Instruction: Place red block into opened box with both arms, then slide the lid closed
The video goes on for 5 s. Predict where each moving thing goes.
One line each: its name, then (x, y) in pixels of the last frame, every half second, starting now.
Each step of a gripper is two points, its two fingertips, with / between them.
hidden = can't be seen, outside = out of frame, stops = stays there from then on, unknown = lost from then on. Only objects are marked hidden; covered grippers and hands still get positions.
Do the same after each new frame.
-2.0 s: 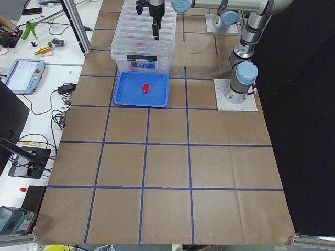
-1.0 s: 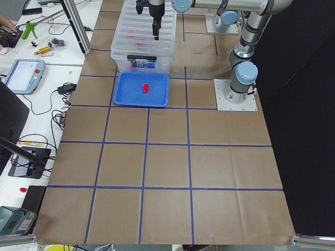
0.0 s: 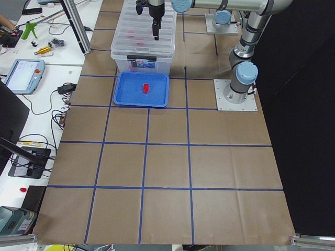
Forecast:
clear ribbed plastic lid: (146, 24) (146, 23) (146, 23) (146, 21) (147, 16) (148, 10) (149, 6) stops
robot's left gripper: (157, 40)/(159, 29) (156, 41)/(159, 30) (154, 41)/(158, 30) (150, 42)/(160, 33) (145, 46)/(160, 42) (142, 51)/(157, 50) (139, 65)/(154, 65) (136, 76)/(150, 76) (137, 84)/(150, 84) (140, 87)/(152, 87) (144, 88)/(150, 88)

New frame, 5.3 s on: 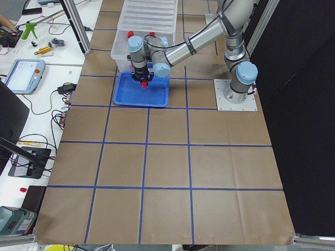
red block: (144, 84) (145, 65) (147, 56) (149, 53) hidden hidden hidden hidden hidden hidden hidden
robot's left gripper: (143, 84)/(148, 84) (142, 68)/(148, 68) (148, 49)/(153, 49) (149, 51)/(154, 51) (148, 61)/(152, 61) (146, 63)/(153, 63) (144, 51)/(156, 52) (145, 38)/(159, 36) (145, 33)/(156, 26) (151, 35)/(154, 25) (158, 37)/(159, 27)

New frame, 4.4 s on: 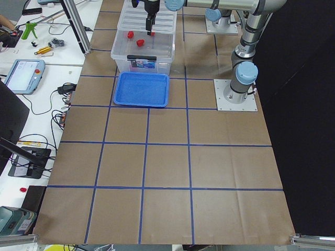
clear ribbed plastic lid: (149, 4) (149, 6) (149, 8) (148, 11) (148, 15) (147, 18) (147, 20) (146, 23) stops
robot's left gripper: (149, 35)/(153, 25) (158, 37)/(159, 26) (159, 39)/(159, 28) stops

